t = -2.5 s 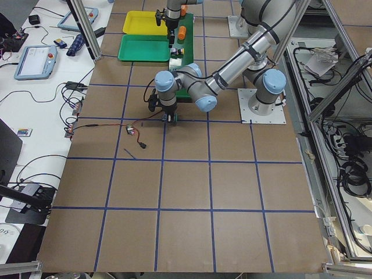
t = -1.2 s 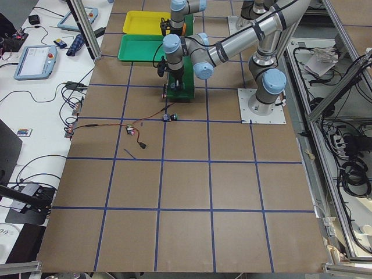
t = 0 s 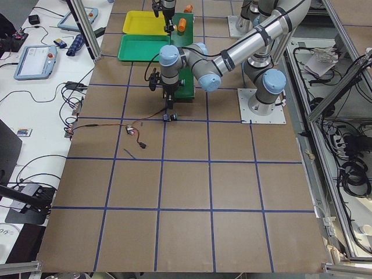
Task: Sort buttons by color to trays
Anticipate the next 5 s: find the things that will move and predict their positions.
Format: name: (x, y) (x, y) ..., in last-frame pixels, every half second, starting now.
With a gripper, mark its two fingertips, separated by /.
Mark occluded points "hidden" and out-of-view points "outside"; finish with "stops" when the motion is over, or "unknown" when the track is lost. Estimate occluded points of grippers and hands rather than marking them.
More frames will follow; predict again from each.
green push button: (178, 83) hidden hidden hidden hidden hidden hidden hidden hidden (178, 64) (178, 61)
green push button: (170, 117) (170, 117) (170, 117) (171, 116) (173, 107) (177, 96) (180, 84) (180, 83) (179, 83) (178, 82) (178, 80)
yellow push button: (170, 28) (165, 20) (160, 13) (158, 20) stops
robot's left gripper: (171, 108)/(172, 94) (171, 119)/(171, 106) (169, 125)/(169, 112) (170, 123)/(170, 116) (171, 112)/(171, 106) (174, 91)/(175, 85) (180, 88)/(181, 83) (177, 91)/(178, 84) (174, 88)/(176, 76) (179, 66)/(181, 54) (184, 55)/(186, 44)
robot's right gripper: (169, 33)/(168, 29) (160, 17)/(158, 13) (160, 17)/(158, 13) (162, 19)/(157, 11) (165, 23)/(163, 15) (172, 35)/(171, 26) (178, 44)/(178, 35) (179, 50)/(179, 41) (175, 53)/(175, 44) (174, 50)/(174, 47) (172, 46)/(172, 43)

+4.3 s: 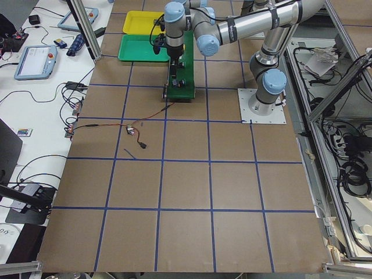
green push button: (178, 65) (178, 62) (178, 60) (178, 59) (178, 57) (178, 55) (178, 53) (178, 51) (178, 49) (178, 48) (177, 46)
green push button: (178, 83) (178, 81) (178, 78) (178, 76) (178, 75) (178, 73) (179, 70) (179, 68) (179, 66) (179, 64) (179, 62)
yellow push button: hidden hidden (171, 33) (166, 30) (161, 26) (157, 25) stops
robot's left gripper: (174, 79)/(176, 67) (183, 57)/(185, 45) (184, 54)/(186, 43) (184, 53)/(186, 42) (185, 50)/(186, 39) (186, 49)/(187, 38) (186, 48)/(187, 37) stops
robot's right gripper: (174, 52)/(174, 46) (174, 49)/(174, 46) (168, 39)/(167, 36) (161, 26)/(160, 22) (158, 21)/(156, 18) (154, 25)/(152, 20) (158, 27)/(155, 19) (172, 34)/(171, 26) (182, 42)/(182, 34) (181, 46)/(181, 38) (177, 49)/(177, 42)

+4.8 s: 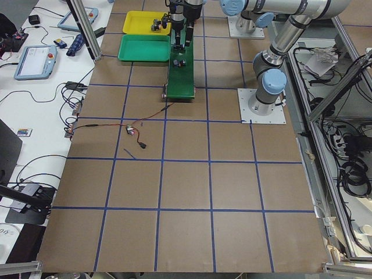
green push button: (178, 48) (175, 44) (171, 40) (167, 36) (162, 42) (156, 49) stops
green push button: (179, 63) (179, 61) (179, 60) (179, 58) (179, 57) (179, 55) (179, 53) (179, 51) (179, 50) (180, 48) (180, 46)
robot's left gripper: (187, 46)/(188, 35) (187, 46)/(188, 35) (187, 46)/(188, 35) (187, 46)/(188, 35) (187, 47)/(188, 35) (188, 48)/(188, 36) (187, 48)/(188, 37) (190, 48)/(191, 37) (191, 56)/(191, 45) (191, 58)/(191, 47) (188, 59)/(188, 47)
robot's right gripper: (178, 49)/(178, 41) (178, 48)/(178, 44) (176, 45)/(175, 41) (166, 38)/(165, 34) (156, 40)/(156, 36) (156, 43)/(155, 36) (164, 41)/(164, 32) (178, 45)/(177, 37) (180, 49)/(179, 41) stops

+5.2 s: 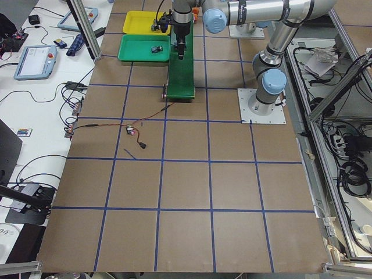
green push button: (180, 45) (179, 43) (179, 42) (170, 39) (159, 37) (151, 36) (148, 39) (146, 42) (145, 45) stops
robot's left gripper: (181, 59)/(182, 48) (177, 57)/(178, 45) (176, 54)/(177, 43) stops
robot's right gripper: (179, 49)/(178, 41) (178, 47)/(177, 40) (176, 45)/(176, 41) (168, 40)/(167, 36) (156, 38)/(156, 34) (147, 39)/(147, 35) (144, 42)/(144, 38) (143, 44)/(143, 39) (142, 40)/(142, 32) (144, 27)/(144, 19) (156, 7)/outside

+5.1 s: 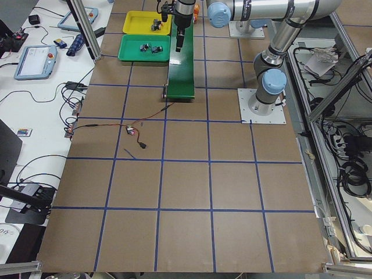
robot's right gripper: (159, 2)/outside outside outside outside outside outside outside outside outside stops

